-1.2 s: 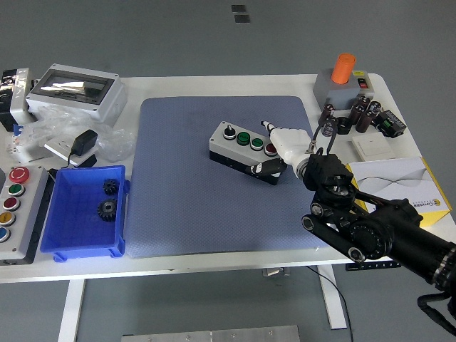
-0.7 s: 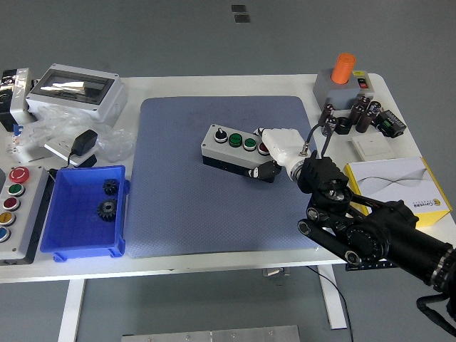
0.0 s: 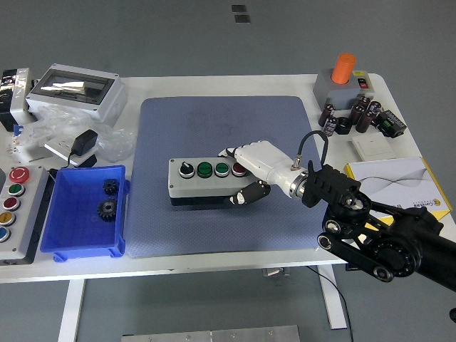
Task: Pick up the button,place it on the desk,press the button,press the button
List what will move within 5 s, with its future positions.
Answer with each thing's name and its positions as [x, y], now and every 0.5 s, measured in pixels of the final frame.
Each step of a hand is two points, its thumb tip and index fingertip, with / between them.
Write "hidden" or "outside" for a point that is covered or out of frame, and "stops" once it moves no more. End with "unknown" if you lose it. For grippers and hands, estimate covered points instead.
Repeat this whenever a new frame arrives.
grey push-button control box: [212, 181] [219, 187] [223, 190] stops
white five-fingered robot hand: [227, 201]/[219, 155] [233, 206]/[225, 162] [237, 207]/[229, 163] [240, 202]/[227, 150] [252, 186]/[239, 124] [257, 186]/[241, 149] [251, 187]/[235, 175] [244, 178]/[231, 174] [243, 167]/[228, 146] [244, 178]/[226, 135] [240, 211]/[222, 155]

